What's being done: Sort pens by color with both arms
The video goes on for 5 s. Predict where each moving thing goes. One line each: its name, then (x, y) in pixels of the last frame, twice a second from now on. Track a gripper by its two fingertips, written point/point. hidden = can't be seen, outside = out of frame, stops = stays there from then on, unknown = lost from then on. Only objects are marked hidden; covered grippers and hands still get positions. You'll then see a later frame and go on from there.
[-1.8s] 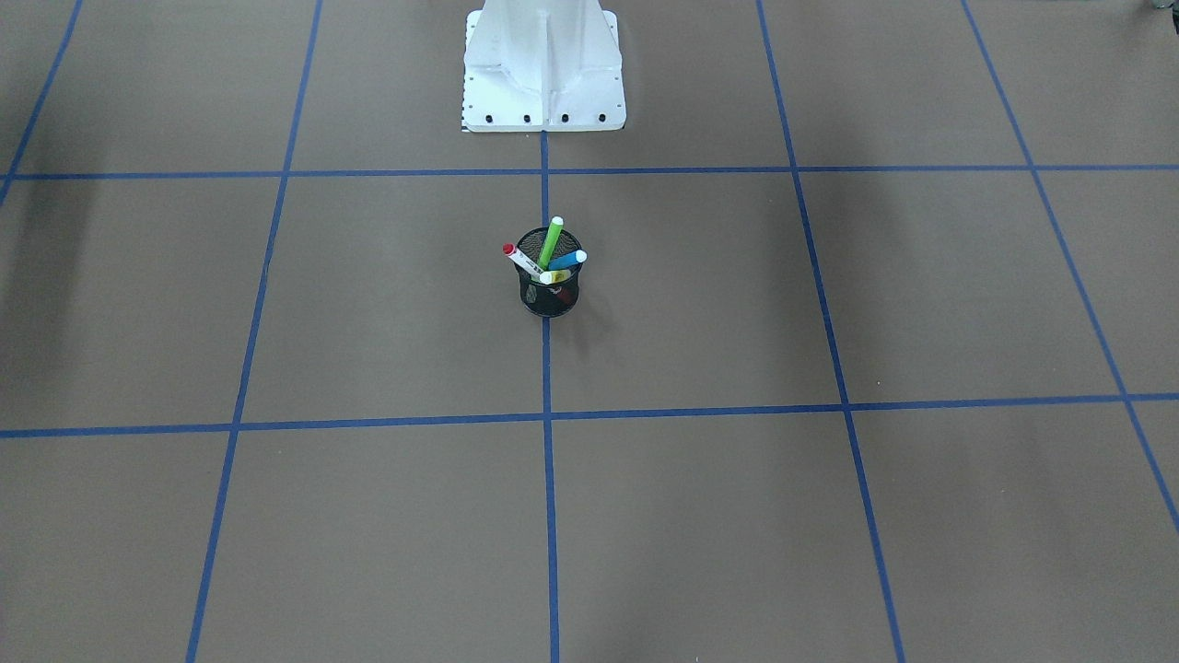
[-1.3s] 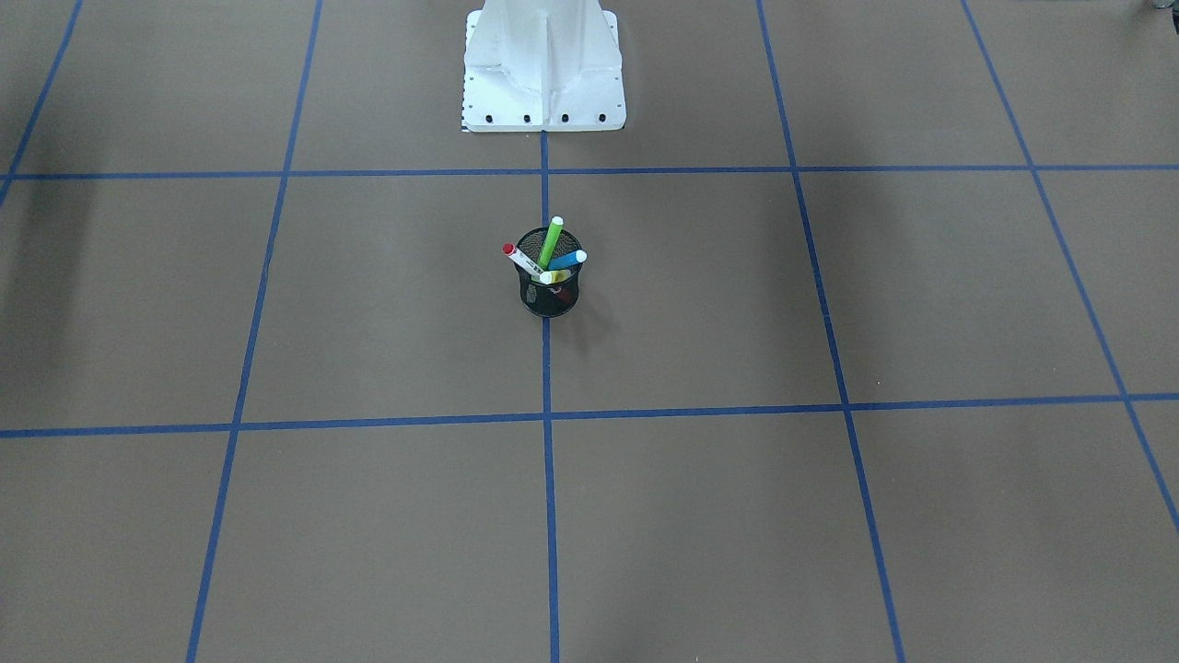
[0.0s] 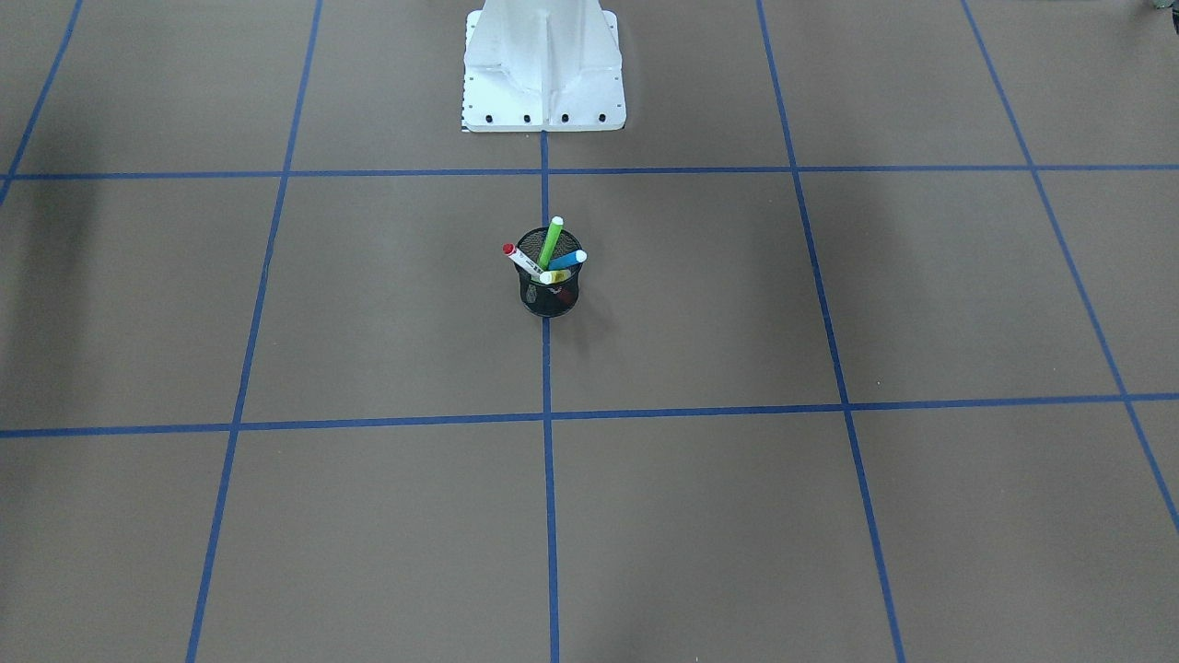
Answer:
robot's left gripper: outside outside outside/(1166, 262) (1164, 304)/(1085, 280) (1127, 309)/(1051, 283) stops
robot's right gripper: outside outside (12, 309)/outside (211, 311)/(115, 351) (389, 278)/(298, 302) (558, 263)/(474, 271) (616, 254)/(547, 254) (605, 248)/(556, 245) (598, 250)/(558, 247) (593, 252)/(559, 251) (588, 255)/(557, 253)

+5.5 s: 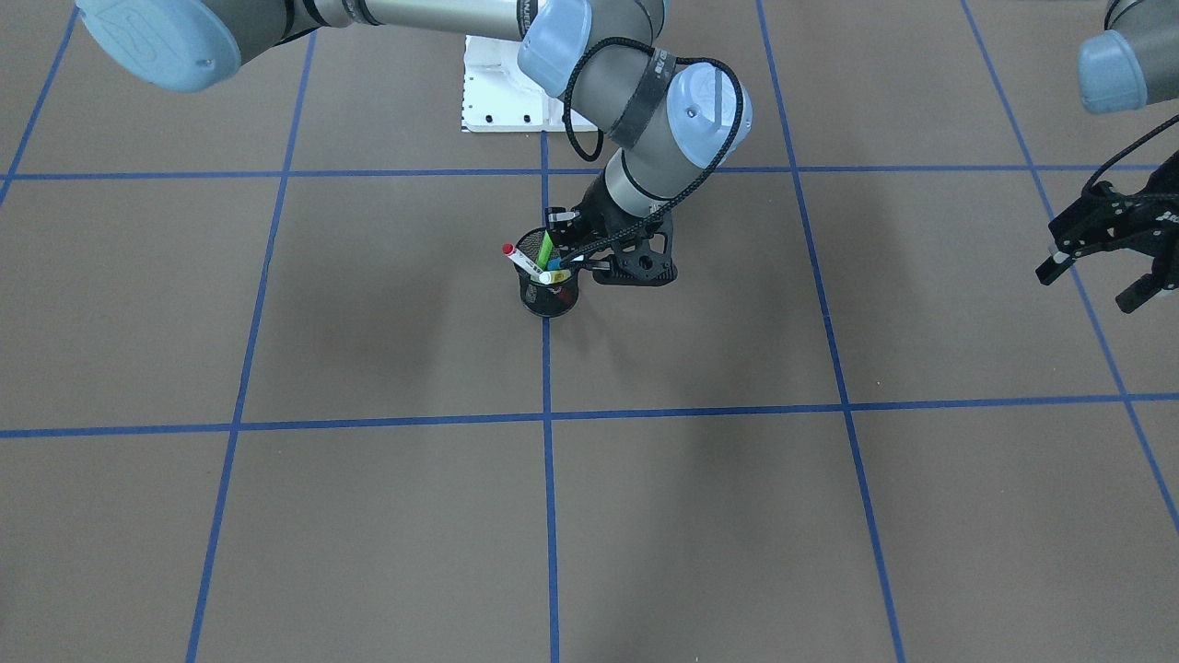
blue marker: (554, 269) (555, 265) (556, 262) (552, 267) (531, 316) (487, 429) (441, 494) (430, 502) stops
robot's left gripper: (1119, 307)/(1043, 281) (1119, 308)/(1043, 281) (1119, 308)/(1043, 282) (1119, 308)/(1043, 282) (1116, 309)/(1041, 283) (1116, 310)/(1040, 284) (1104, 317)/(1030, 291) (1096, 318)/(1022, 292) (1094, 318)/(1021, 292) (1093, 319)/(1019, 293) (1077, 324)/(1002, 298)
robot's right gripper: (582, 255)/(560, 254) (579, 254)/(567, 254) (583, 248)/(570, 248) (583, 219)/(568, 219) (560, 270)/(543, 270) (498, 389)/(481, 390) (444, 453)/(428, 454) (431, 477)/(416, 477) (425, 464)/(409, 465) (468, 447)/(395, 451) (477, 458)/(397, 468)

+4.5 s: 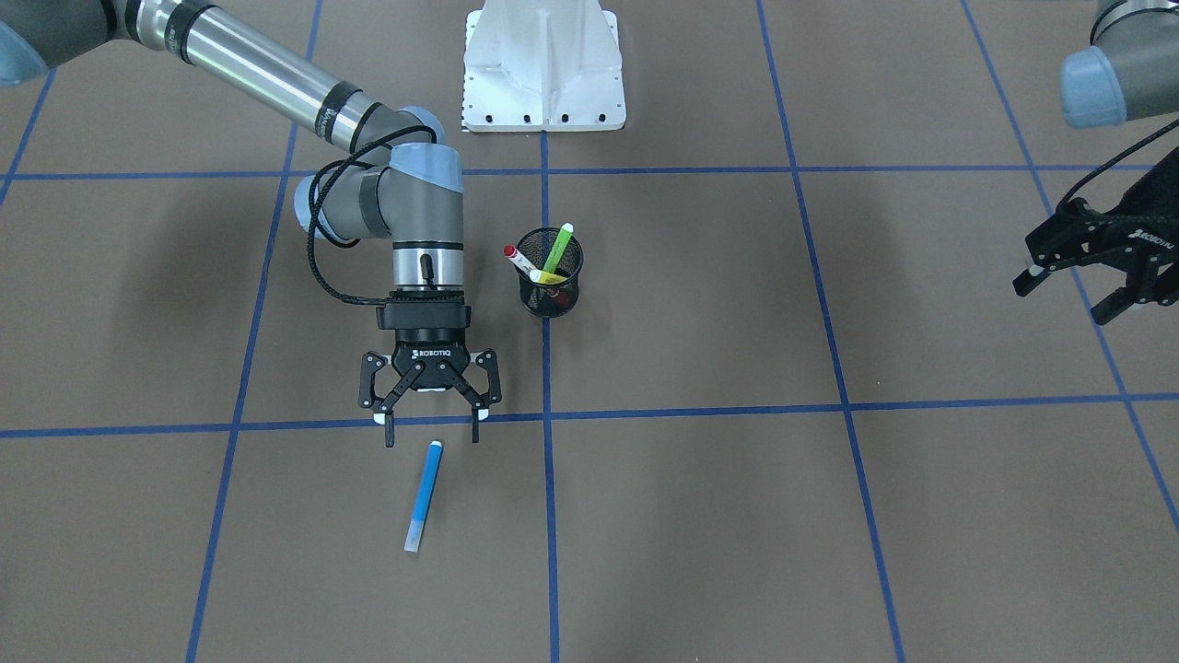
robot's left gripper: (1093, 319)/(1019, 293) (1078, 324)/(1003, 298) (1006, 324)/(932, 303) (881, 291)/(800, 281) (731, 240)/(652, 246) (571, 233)/(498, 255) (533, 240)/(468, 267) (535, 249)/(481, 273) (525, 260)/(500, 271) stops
robot's right gripper: (467, 448)/(395, 451) (477, 457)/(398, 467) (426, 458)/(342, 469) (342, 430)/(253, 456) (228, 420)/(138, 458) (158, 406)/(69, 449) (149, 402)/(61, 445) stops

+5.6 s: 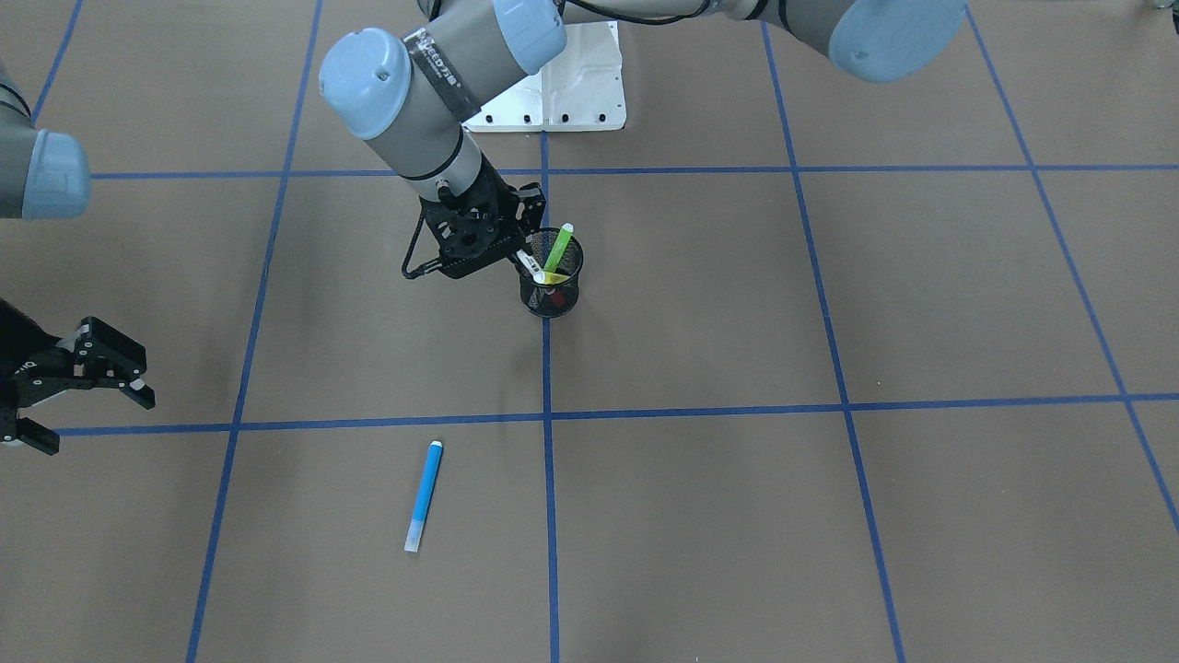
red and white marker: (536, 271) (533, 246) (530, 221) (525, 253) (518, 347) (511, 440) (511, 515) (523, 538) (520, 536) (511, 530) (510, 527)
robot's left gripper: (529, 252)/(517, 258) (523, 209)/(510, 215) (514, 171)/(499, 175) (532, 196)/(515, 197) (522, 267)/(505, 265) (520, 390)/(502, 387) (521, 476)/(505, 474) (536, 503)/(521, 500) (534, 495)/(518, 492) (546, 489)/(491, 477) (565, 461)/(489, 446)

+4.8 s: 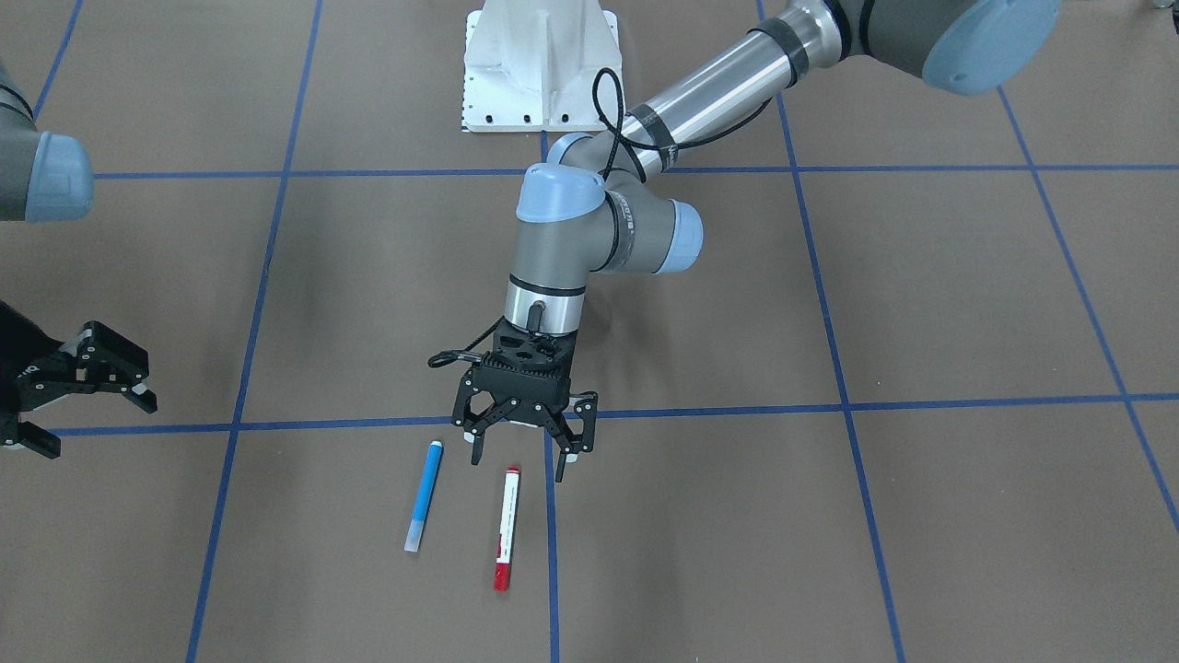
robot's left gripper: (554, 480)/(478, 463) (578, 429)/(502, 415) (640, 333)/(560, 321) (766, 278)/(680, 266) (902, 295)/(809, 278) (962, 304)/(866, 286) stops
robot's right gripper: (151, 407)/(61, 449) (157, 400)/(67, 441) (196, 355)/(103, 389) (353, 295)/(266, 310) (499, 235)/(417, 227) (560, 242)/(487, 223) (575, 233)/(507, 220) (574, 229)/(531, 223) (579, 238)/(543, 233) stops

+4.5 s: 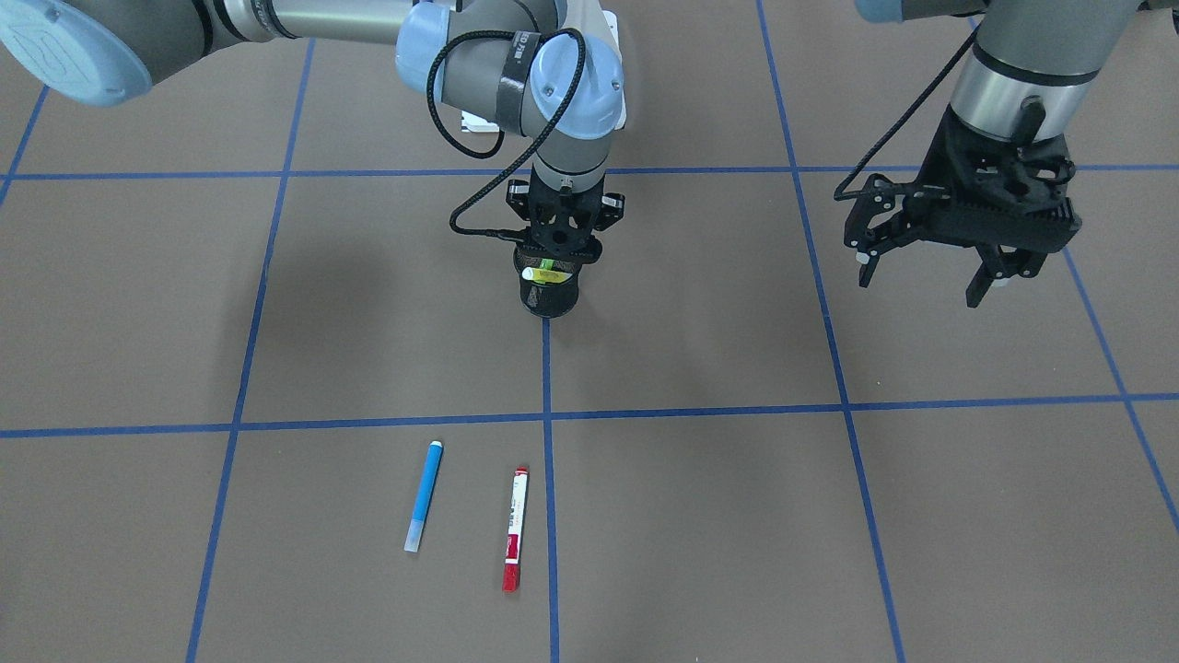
green marker: (547, 261) (548, 263) (550, 265) (550, 264) (543, 251) (536, 238) (561, 319) (570, 390) (576, 457) (578, 487) (578, 493)
robot's right gripper: (576, 234)/(547, 230) (572, 232)/(547, 228) (570, 231)/(547, 228) (566, 227)/(553, 225) (556, 193)/(542, 191) (550, 190)/(535, 188) (564, 254)/(548, 253) (603, 380)/(587, 379) (591, 442)/(577, 442) (581, 441)/(567, 441) (585, 452)/(571, 452)

